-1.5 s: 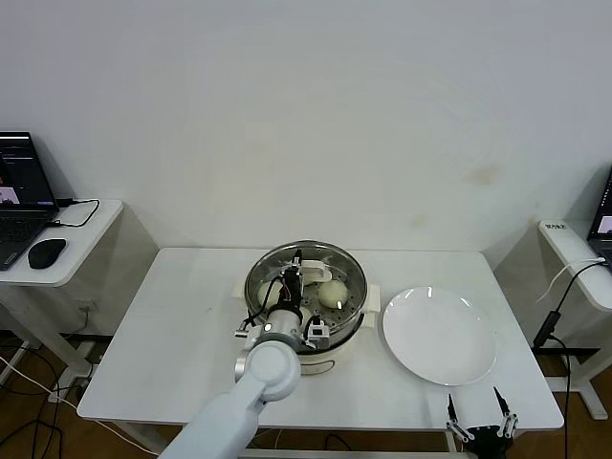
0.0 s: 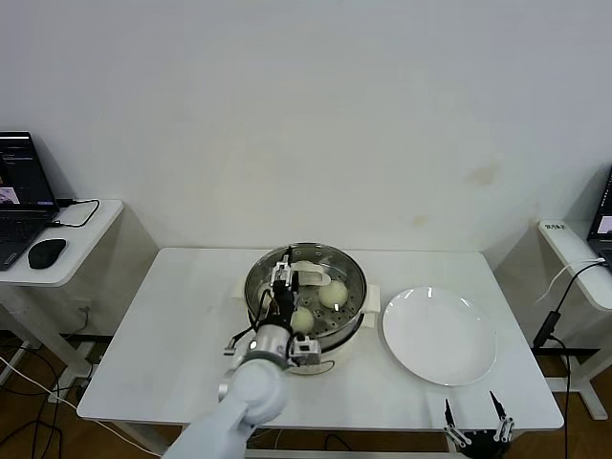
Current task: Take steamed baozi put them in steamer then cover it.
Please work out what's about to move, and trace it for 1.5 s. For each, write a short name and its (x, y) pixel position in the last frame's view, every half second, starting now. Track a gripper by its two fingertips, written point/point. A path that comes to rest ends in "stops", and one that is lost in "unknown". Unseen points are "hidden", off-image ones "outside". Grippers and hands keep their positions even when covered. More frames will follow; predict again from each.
robot's left gripper: (293, 248)/(299, 271) (261, 265)/(286, 293) (184, 302)/(230, 312) (166, 354)/(210, 354)
robot's right gripper: (495, 395)/(453, 400) (492, 394)/(449, 400) (486, 393)/(443, 399) (476, 394)/(434, 400)

